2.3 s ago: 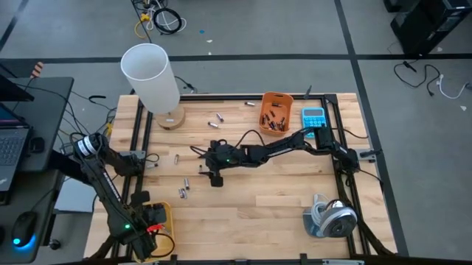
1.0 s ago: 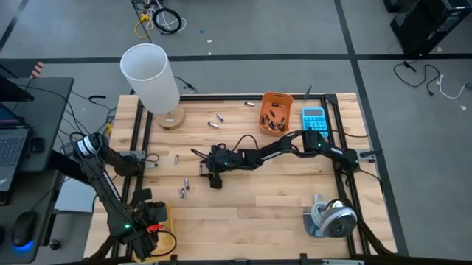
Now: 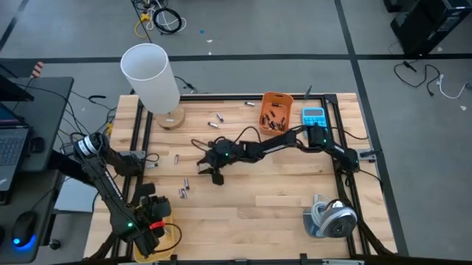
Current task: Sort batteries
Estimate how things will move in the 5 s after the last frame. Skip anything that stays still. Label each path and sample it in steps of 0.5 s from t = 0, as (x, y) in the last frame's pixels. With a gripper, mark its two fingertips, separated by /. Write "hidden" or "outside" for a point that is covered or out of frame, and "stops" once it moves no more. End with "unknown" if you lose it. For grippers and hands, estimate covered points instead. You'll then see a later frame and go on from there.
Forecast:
silver battery: (198, 169) (197, 177) (196, 177) (194, 174) (194, 173) (194, 173) (194, 173) (193, 174) (190, 176) (198, 185) (196, 184)
robot's left gripper: (160, 201)/(162, 207) (177, 181)/(179, 187) (190, 173)/(192, 178) (192, 174)/(193, 179) (193, 170)/(195, 175) (194, 169)/(196, 174) (194, 170)/(196, 172) (195, 171)/(195, 172) (192, 175)/(192, 176) (171, 217)/(171, 217) (173, 204)/(173, 204)
robot's right gripper: (198, 173)/(198, 165) (199, 179)/(196, 174) (198, 179)/(195, 175) (197, 174)/(193, 170) (196, 173)/(192, 169) (196, 173)/(192, 169) (196, 174)/(192, 169) (196, 174)/(192, 169) (200, 172)/(195, 167) (202, 172)/(196, 168) (202, 185)/(197, 178)

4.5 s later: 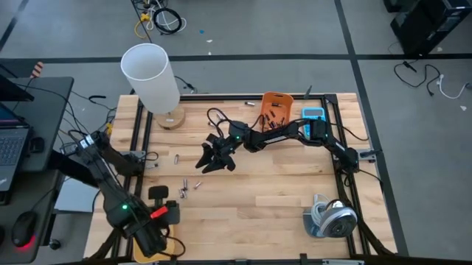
silver battery: (198, 185) (196, 184) (196, 184) (196, 184) (196, 184) (196, 184) (195, 183) (196, 184) (191, 193) (187, 198) (184, 196)
robot's left gripper: (171, 217)/(171, 217) (173, 204)/(173, 204) (176, 198)/(176, 198) (171, 197)/(171, 197) (169, 197)/(169, 197) (168, 198)/(168, 199) (170, 200)/(170, 200) (174, 198)/(174, 198) (176, 193)/(176, 194) (180, 196)/(181, 201) (184, 192)/(187, 200)
robot's right gripper: (202, 172)/(196, 168) (202, 185)/(197, 178) (197, 179)/(195, 171) (198, 182)/(196, 174) (195, 188)/(193, 180) (197, 189)/(195, 180) (199, 187)/(198, 182) (199, 184)/(199, 184) (196, 197)/(196, 197) (190, 197)/(190, 196) (188, 196)/(187, 195)

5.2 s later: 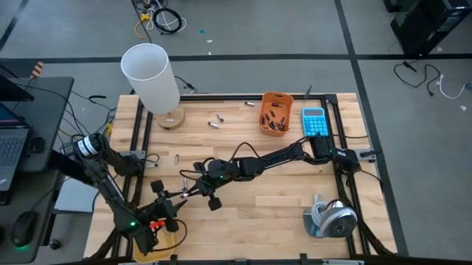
robot's left gripper: (184, 192)/(187, 200) (185, 194)/(186, 198) (185, 196)/(186, 197) (180, 198)/(181, 199) (160, 222)/(160, 224) (139, 243)/(139, 245) (139, 243)/(140, 244) (142, 241)/(142, 243) (143, 238)/(143, 242) (141, 239)/(142, 244) (152, 223)/(152, 228)
robot's right gripper: (188, 196)/(187, 195) (188, 196)/(187, 195) (188, 197)/(187, 194) (193, 196)/(190, 189) (198, 192)/(196, 185) (199, 192)/(197, 185) (199, 192)/(197, 185) (198, 191)/(196, 185) (198, 191)/(196, 185) (197, 186)/(196, 179) (202, 161)/(202, 154)

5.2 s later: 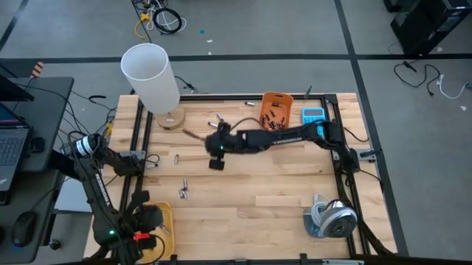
robot's left gripper: (158, 211)/(159, 215) (165, 200)/(166, 204) (165, 197)/(166, 201) (166, 196)/(168, 201) (168, 196)/(169, 200) (169, 196)/(170, 200) stops
robot's right gripper: (207, 149)/(209, 142) (220, 114)/(224, 109) (215, 110)/(219, 106) (216, 109)/(220, 105) (218, 106)/(221, 102) (214, 111)/(217, 108) (213, 115)/(216, 113) (217, 118)/(219, 116) (212, 118)/(214, 115) (206, 126)/(208, 124) (196, 170)/(196, 166)

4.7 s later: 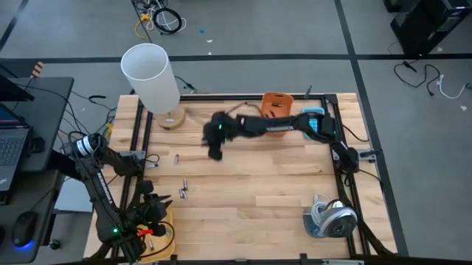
silver battery: (185, 184) (185, 184) hidden (185, 184) hidden hidden hidden hidden hidden hidden (209, 166)
robot's left gripper: (170, 195)/(172, 200) (182, 197)/(184, 202) (184, 180)/(187, 184) (183, 174)/(184, 176) (184, 177)/(185, 178) (188, 181)/(190, 182) (183, 182)/(189, 185) (181, 182)/(188, 186) (182, 183)/(187, 186) (185, 181)/(185, 181) (202, 170)/(203, 171)
robot's right gripper: (201, 145)/(202, 141) (200, 171)/(199, 166) (224, 149)/(223, 147) (246, 131)/(246, 130) (248, 129)/(249, 129) (248, 129)/(248, 129) (247, 129)/(247, 128) (247, 129)/(247, 128) (246, 129)/(246, 128) (244, 133)/(244, 132) (235, 144)/(235, 143)

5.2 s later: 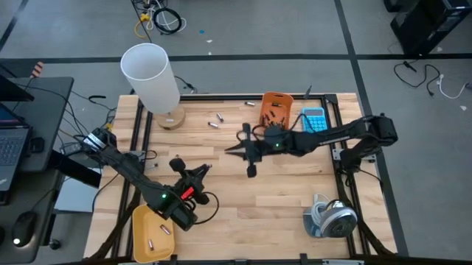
robot's left gripper: (206, 165)/(207, 166) (188, 191)/(189, 192) (155, 232)/(155, 233) (154, 226)/(156, 232) (158, 219)/(159, 226) (185, 194)/(186, 201) (192, 184)/(194, 192) (195, 179)/(197, 185) (194, 173)/(197, 179) (184, 167)/(188, 173) (181, 167)/(185, 172)
robot's right gripper: (225, 152)/(225, 151) (221, 148)/(221, 146) (222, 148)/(222, 147) (222, 148)/(222, 146) (222, 144)/(222, 142) (222, 143)/(222, 141) (222, 143)/(222, 141) (222, 143)/(222, 141) (219, 139)/(219, 137) (209, 108)/(209, 106) (199, 101)/(199, 100)

